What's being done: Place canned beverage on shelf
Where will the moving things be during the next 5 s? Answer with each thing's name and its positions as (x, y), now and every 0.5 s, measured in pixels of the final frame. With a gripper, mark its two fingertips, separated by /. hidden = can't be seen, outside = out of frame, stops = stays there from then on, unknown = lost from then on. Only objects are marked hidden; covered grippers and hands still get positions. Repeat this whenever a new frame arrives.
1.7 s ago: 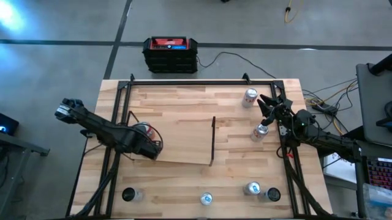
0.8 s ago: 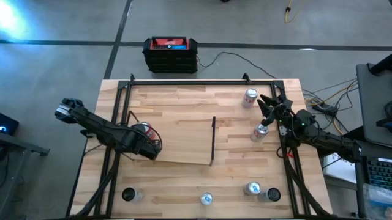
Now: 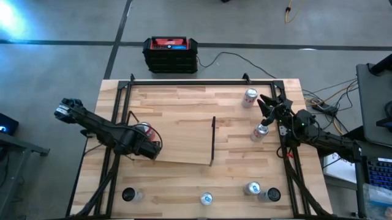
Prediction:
robot's left gripper: (136, 152)/(152, 152) (135, 161)/(151, 161) (131, 177)/(146, 177) (125, 187)/(140, 184) (124, 192)/(137, 188) (123, 197)/(136, 192) (122, 202)/(135, 197) (122, 203)/(135, 198) (120, 206)/(137, 200) (120, 210)/(138, 201) (124, 207)/(136, 203)

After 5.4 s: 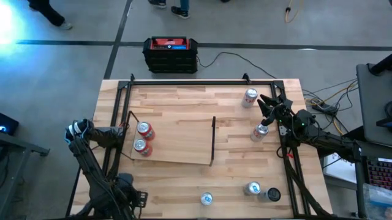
robot's left gripper: (124, 197)/(136, 198) (126, 188)/(137, 193) (125, 188)/(140, 193) (127, 199)/(144, 195) (131, 195)/(148, 188) (130, 193)/(145, 184) (127, 192)/(142, 182) (125, 191)/(141, 181) (126, 191)/(141, 181) (129, 189)/(139, 183) (130, 190)/(140, 185)

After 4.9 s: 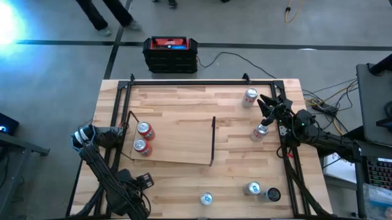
robot's left gripper: (130, 189)/(140, 184) (133, 191)/(143, 186) (136, 187)/(147, 184) (145, 176)/(156, 175) (152, 163)/(162, 164) (158, 149)/(168, 151) (158, 141)/(168, 143) (159, 137)/(169, 137) (157, 134)/(167, 134) (157, 132)/(167, 130) (158, 132)/(168, 129)

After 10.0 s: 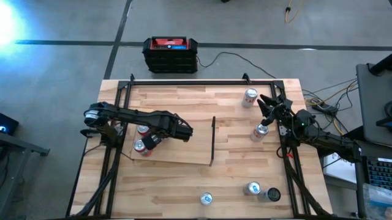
robot's left gripper: (161, 136)/(168, 130) (160, 137)/(168, 130) (160, 134)/(168, 128) (161, 132)/(168, 126) (159, 132)/(170, 123) (157, 133)/(171, 124) (156, 126)/(172, 122) (157, 126)/(169, 124) (157, 128)/(168, 126) stops

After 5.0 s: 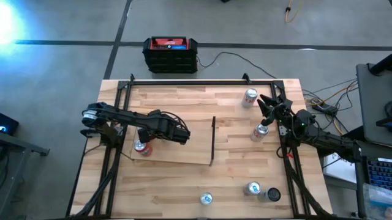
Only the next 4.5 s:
robot's left gripper: (157, 131)/(167, 127) (157, 128)/(167, 124) (156, 127)/(167, 124) (153, 132)/(168, 129) (155, 141)/(171, 140) (167, 172)/(182, 177) (180, 182)/(192, 192) (182, 185)/(189, 195) (192, 193)/(195, 205) (201, 195)/(203, 208)

